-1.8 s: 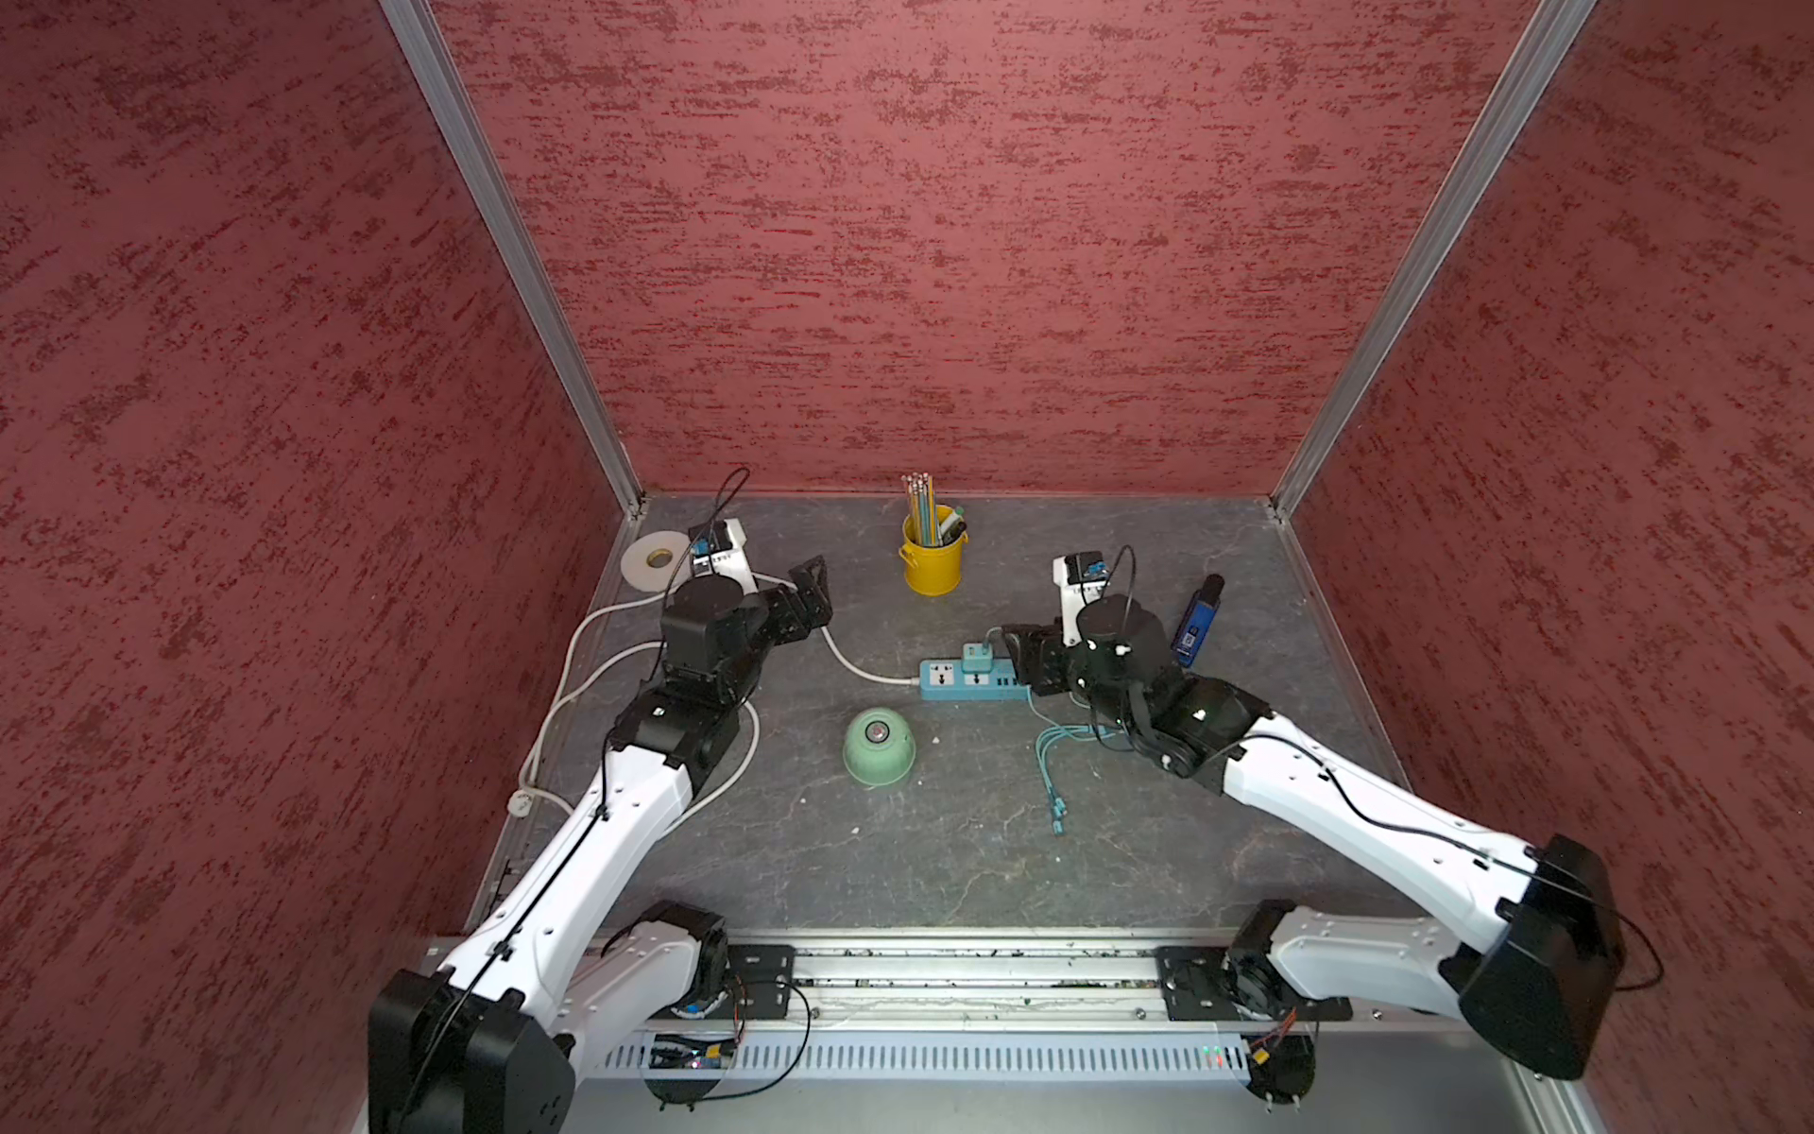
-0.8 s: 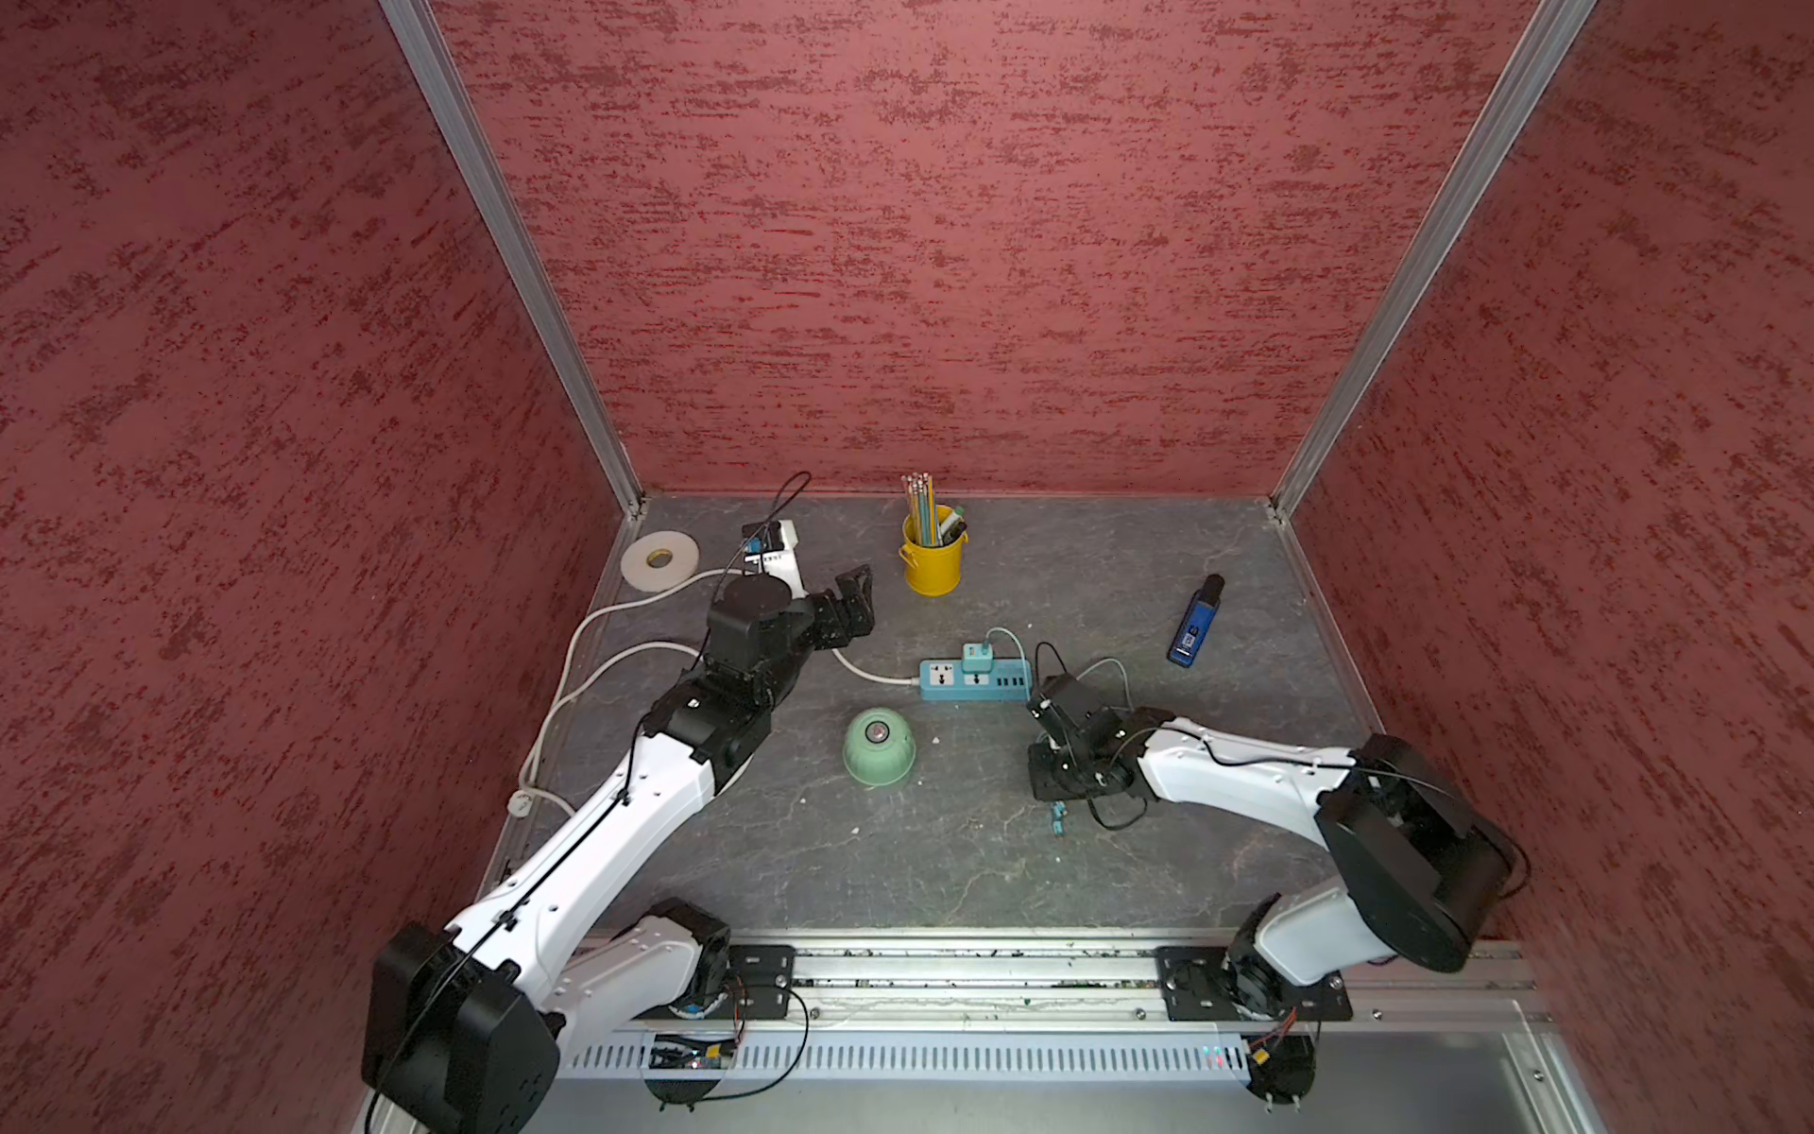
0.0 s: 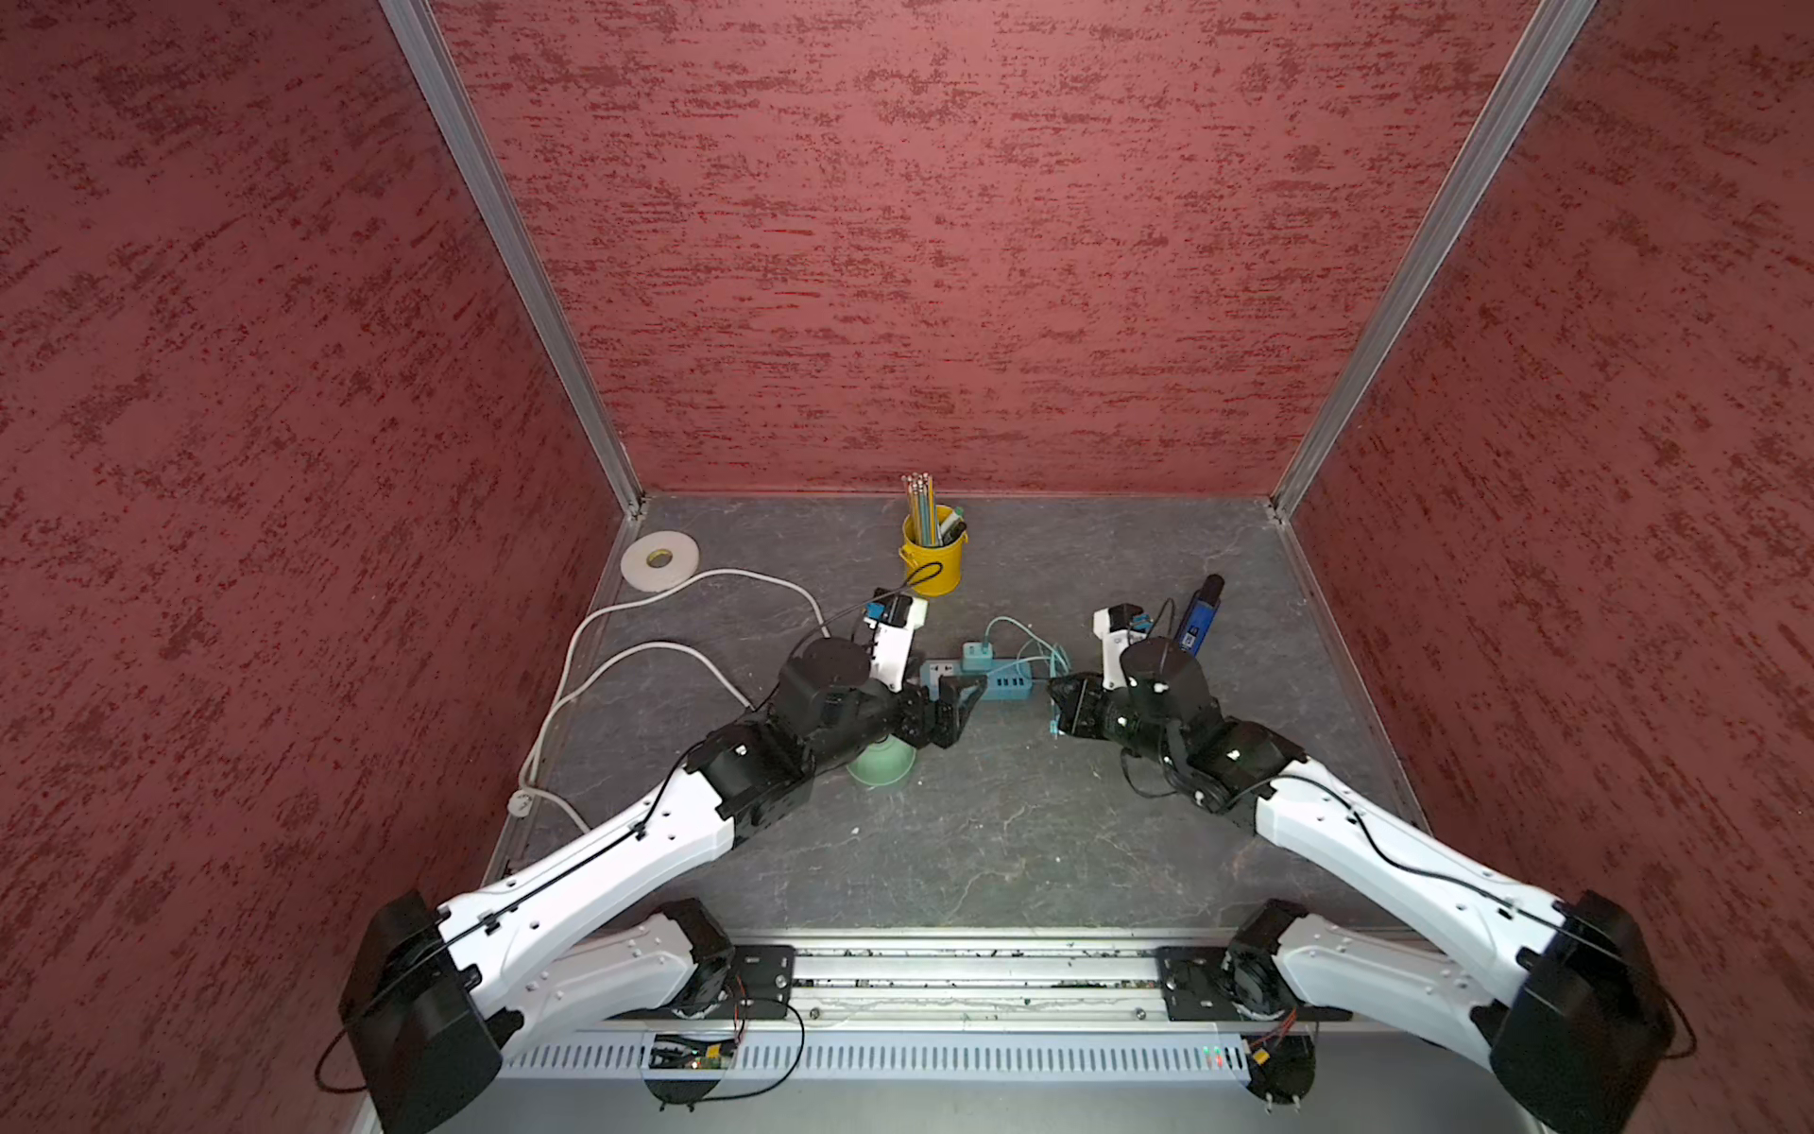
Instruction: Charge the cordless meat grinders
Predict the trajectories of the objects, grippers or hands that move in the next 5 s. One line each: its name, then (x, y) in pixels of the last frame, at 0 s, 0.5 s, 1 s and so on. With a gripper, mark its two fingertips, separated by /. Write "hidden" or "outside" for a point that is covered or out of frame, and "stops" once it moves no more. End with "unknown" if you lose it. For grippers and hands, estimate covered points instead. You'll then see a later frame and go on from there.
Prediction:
teal multi-head charging cable: (1054, 669) (1054, 639) (1054, 623) (1049, 641) (1017, 706) (1012, 732) stops
robot's left gripper: (926, 655)/(984, 681) (963, 671)/(1011, 717) (992, 679)/(1022, 711) (1010, 685)/(1012, 688) (992, 700)/(994, 703) (987, 713)/(987, 717) (985, 715)/(985, 719) (958, 700)/(959, 739) (959, 690)/(959, 713) stops
robot's right gripper: (1049, 687)/(1051, 687) (1053, 652)/(1055, 652) (1051, 644)/(1052, 644) (1055, 646)/(1056, 646) (1041, 676)/(1075, 648) (994, 731)/(1001, 702) (991, 717)/(991, 715) (995, 710)/(995, 708) (993, 711)/(993, 709) (991, 714)/(991, 712) (979, 717)/(981, 694)

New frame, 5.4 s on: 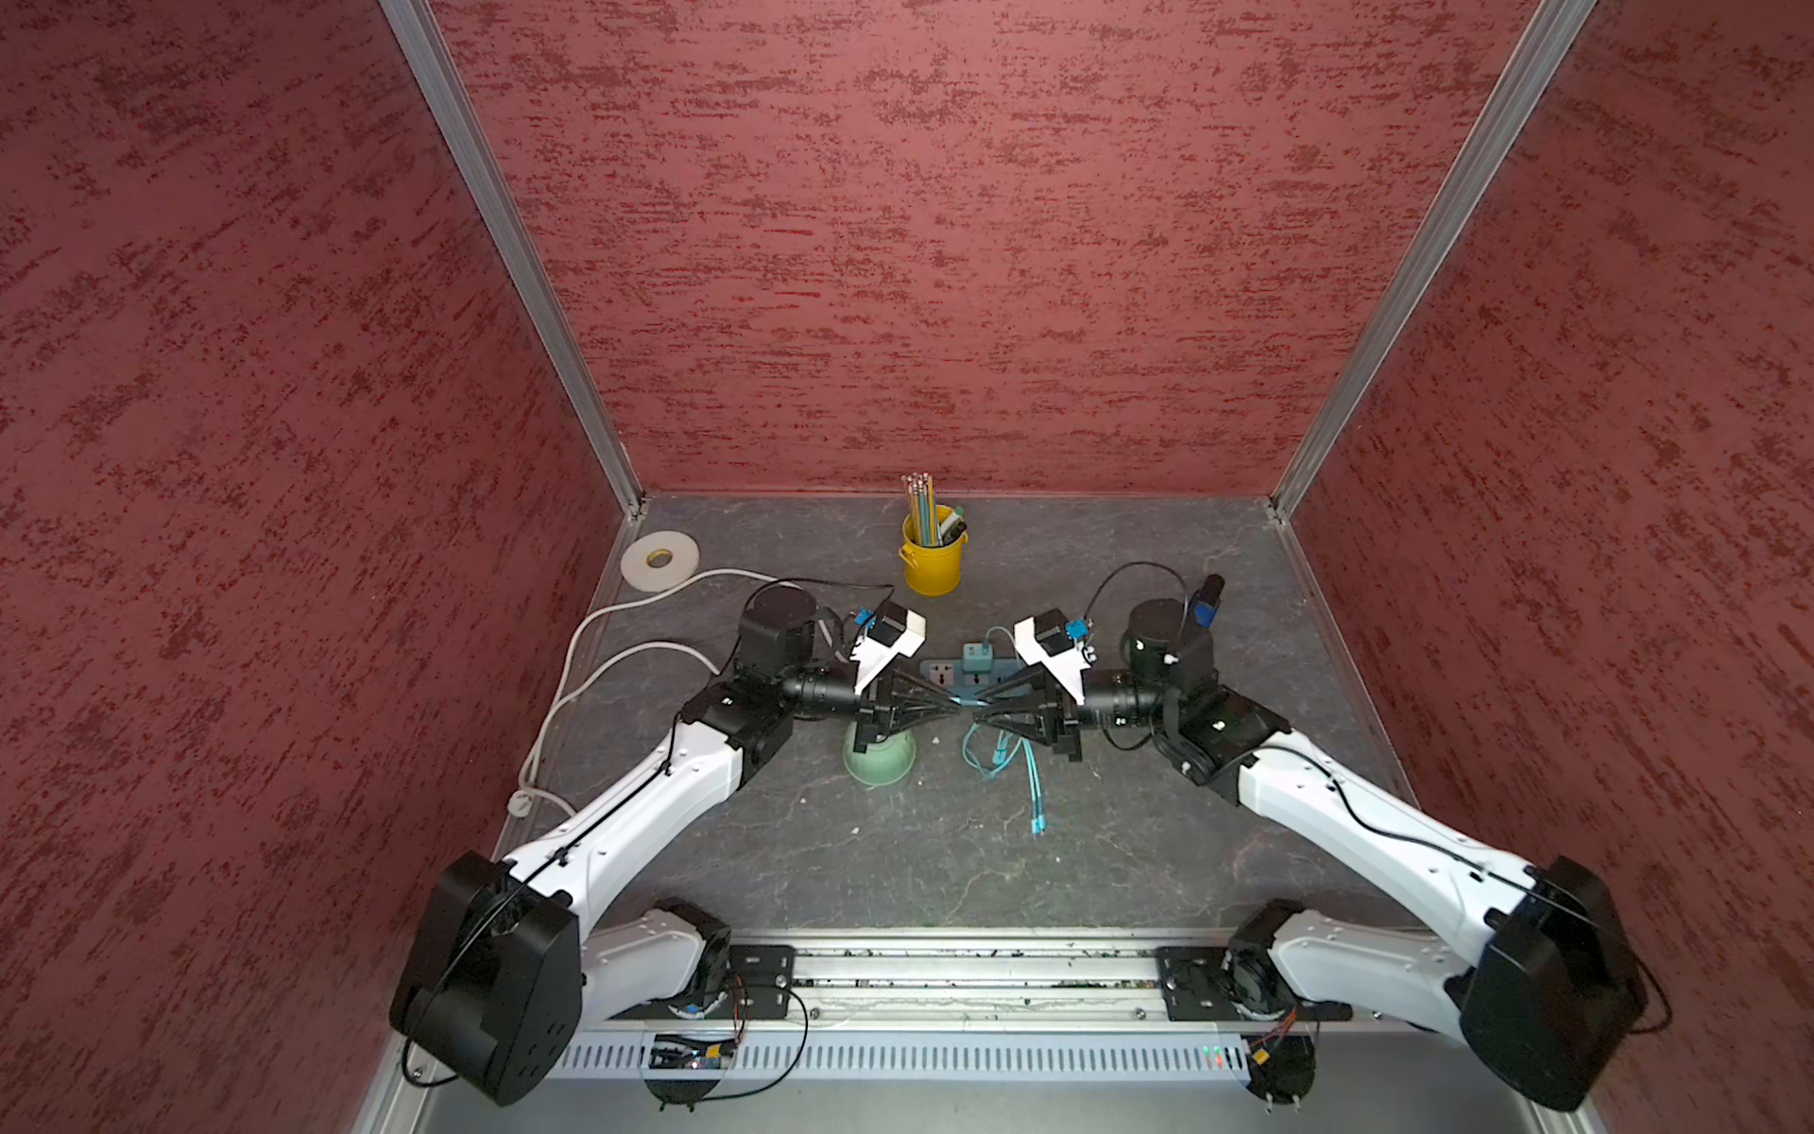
teal multi-head charging cable: (1006, 740) (1009, 739) (1009, 737) (1009, 743) (995, 761) (984, 772) stops
robot's left gripper: (959, 704)/(959, 707) (960, 703)/(960, 707) (960, 704)/(960, 707) (899, 635)/(939, 682) (816, 709)/(873, 693) (833, 742)/(879, 730) (839, 735)/(880, 726) stops
robot's right gripper: (974, 715)/(975, 701) (971, 709)/(971, 699) (968, 704)/(968, 701) (970, 678)/(971, 677) (952, 735)/(952, 735) (941, 752)/(941, 753) (930, 746)/(930, 747) stops

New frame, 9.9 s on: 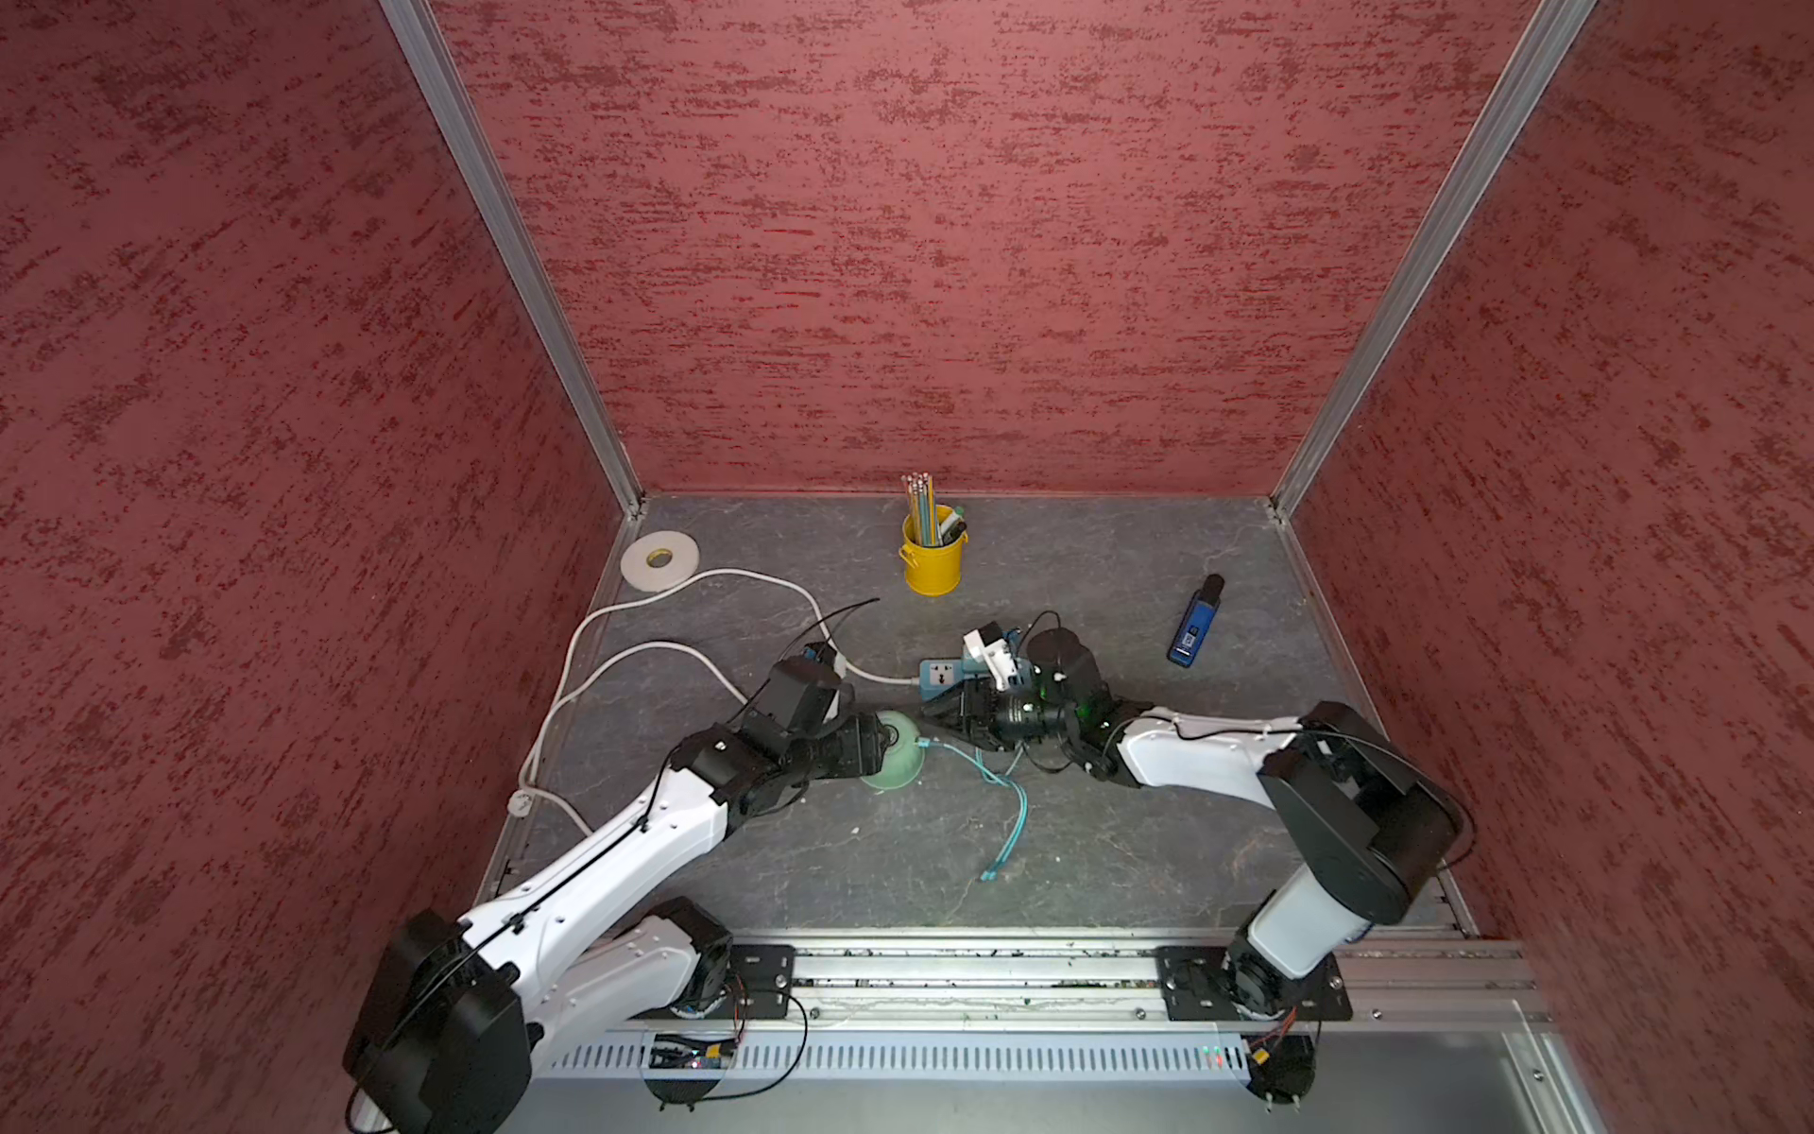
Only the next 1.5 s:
robot's left gripper: (840, 740)/(886, 737) (729, 675)/(800, 658) (691, 674)/(757, 660) (707, 639)/(773, 633)
robot's right gripper: (918, 711)/(932, 720) (1059, 605)/(1110, 612) (1188, 637)/(1256, 653) (1197, 630)/(1267, 646)

